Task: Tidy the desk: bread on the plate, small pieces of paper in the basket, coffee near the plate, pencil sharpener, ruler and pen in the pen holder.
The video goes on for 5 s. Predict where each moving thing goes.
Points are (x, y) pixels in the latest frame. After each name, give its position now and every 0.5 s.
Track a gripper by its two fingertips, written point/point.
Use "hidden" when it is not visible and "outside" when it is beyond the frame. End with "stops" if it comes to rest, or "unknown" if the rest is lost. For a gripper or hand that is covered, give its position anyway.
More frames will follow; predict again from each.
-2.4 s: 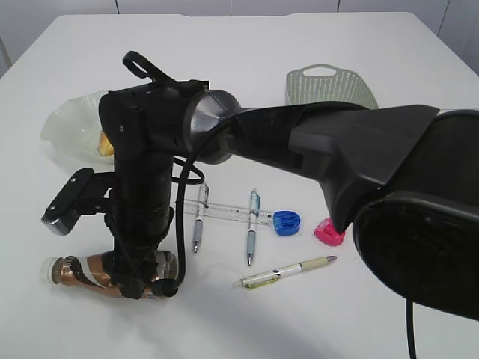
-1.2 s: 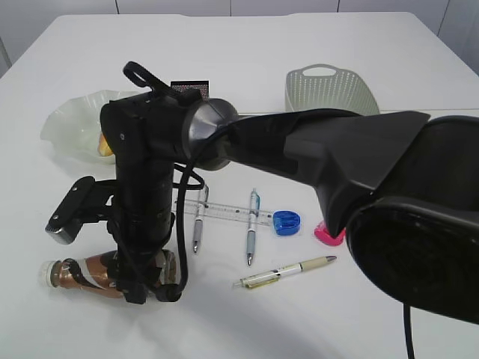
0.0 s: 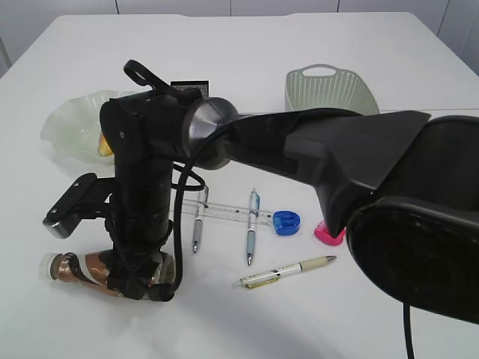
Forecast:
brown coffee bottle: (110, 273) (102, 257) (94, 241) (100, 216) (123, 183) (120, 157) (135, 139) (147, 126) (165, 85) (162, 82) (159, 82)
robot's left gripper: outside outside outside outside outside outside outside outside/(22, 136) (50, 73)/(72, 64) (111, 51)/(122, 30) (128, 53)/(134, 28)
robot's right gripper: (130, 296)/(141, 270) (131, 285)/(147, 262) (115, 258)/(133, 236) (105, 238)/(127, 223) (123, 197)/(148, 186) (123, 193)/(146, 177) (141, 180)/(161, 163) (152, 165)/(169, 150) (159, 121)/(175, 114) (152, 114)/(167, 109) (148, 114)/(162, 109)

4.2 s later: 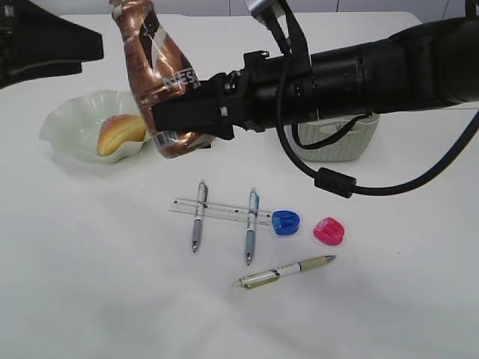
brown coffee bottle: (163, 82) (161, 82) (160, 82) (163, 85) (156, 87) (154, 87) (154, 87) (154, 87) (154, 88) stops
robot's left gripper: (80, 61)/(97, 47) (118, 48)/(126, 23) (144, 56)/(151, 31) (169, 66)/(178, 42) (178, 78)/(188, 52) (176, 72)/(187, 45) (177, 68)/(189, 44) (178, 67)/(187, 51) (178, 67)/(187, 52) (179, 69)/(187, 55) (180, 71)/(187, 58)
robot's right gripper: (154, 116)/(170, 110) (150, 115)/(165, 109) (146, 114)/(160, 108) (155, 119)/(168, 113) (147, 118)/(160, 112) (147, 118)/(160, 112) (146, 118)/(159, 112) (146, 118)/(159, 113) (146, 118)/(159, 114) (143, 121)/(163, 120) (143, 121)/(167, 126)

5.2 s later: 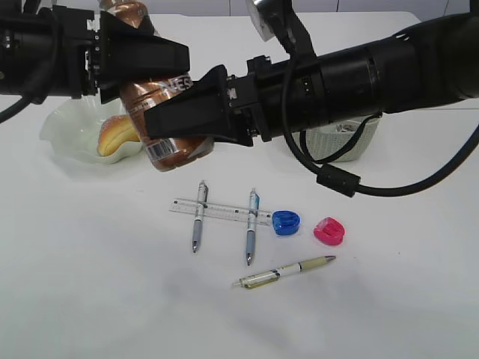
brown coffee bottle: (154, 92) (155, 96) (147, 98) (137, 98) (128, 102) (121, 117) (111, 138) (71, 158) (61, 166) (41, 164) (21, 163)
robot's left gripper: (179, 72)/(187, 59) (179, 77)/(186, 65) (173, 87)/(180, 76) (156, 88)/(164, 77) (153, 93)/(161, 83) (149, 112)/(158, 105) (136, 133)/(147, 129) (93, 157)/(108, 153) (83, 164)/(99, 161) (72, 173)/(88, 172) (56, 185)/(74, 184)
robot's right gripper: (144, 129)/(171, 135) (145, 133)/(169, 138) (159, 131)/(179, 136) (202, 145)/(218, 145) (266, 189)/(291, 197) (396, 204)/(438, 202) (422, 133)/(468, 126) (424, 133)/(470, 126) (429, 133)/(474, 125) (436, 132)/outside (436, 132)/outside

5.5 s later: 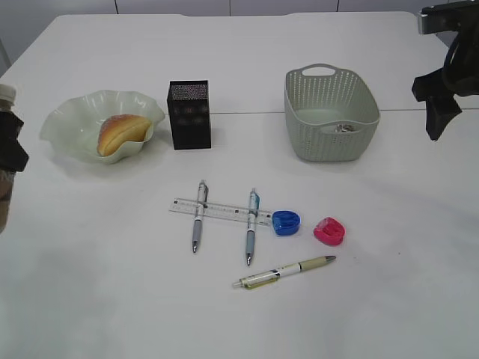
brown coffee bottle: (0, 161) hidden (9, 96) (33, 119) (57, 136) (68, 148) (74, 156) stops
robot's left gripper: outside/(22, 164) outside/(7, 117) (6, 70)/(30, 68) (35, 106)/(57, 105) (60, 117)/(80, 117) (70, 139)/(89, 139) (76, 147)/(95, 147) (78, 148)/(103, 150) (72, 146)/(101, 149) (66, 137)/(96, 140) (54, 118)/(87, 121)
robot's right gripper: (436, 132)/outside (436, 132)/outside (436, 132)/outside (435, 130)/outside (429, 123)/(474, 114) stops

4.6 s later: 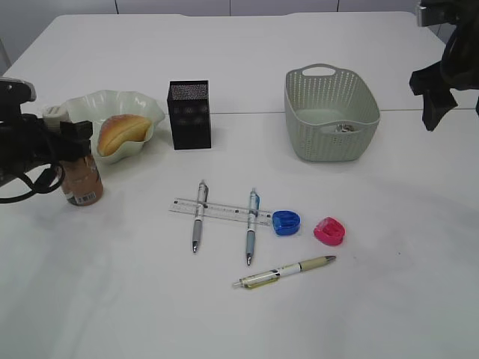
robot's left gripper: (62, 127)/(93, 130) (49, 117)/(82, 120) (14, 86)/(51, 87) outside/(20, 103) outside outside outside stops
robot's right gripper: (431, 123)/(476, 113) (432, 124)/(477, 114) (438, 132)/outside (413, 135)/(457, 129) (406, 114)/(451, 113) (424, 83)/(474, 84) (457, 132)/outside (460, 141)/outside (385, 110)/(415, 100) (263, 137)/(287, 119) (242, 190)/(254, 167)

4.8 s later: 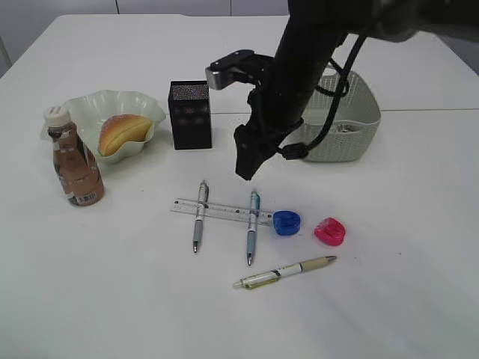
robot's right gripper: (242, 173)/(261, 153) (239, 193)/(250, 170) (219, 187)/(229, 161) (224, 206)/(231, 178) (226, 214)/(233, 186) (226, 214)/(233, 187) (228, 222)/(235, 195) (230, 222)/(236, 194) (231, 226)/(237, 198) (232, 223)/(239, 196) (232, 220)/(240, 193)

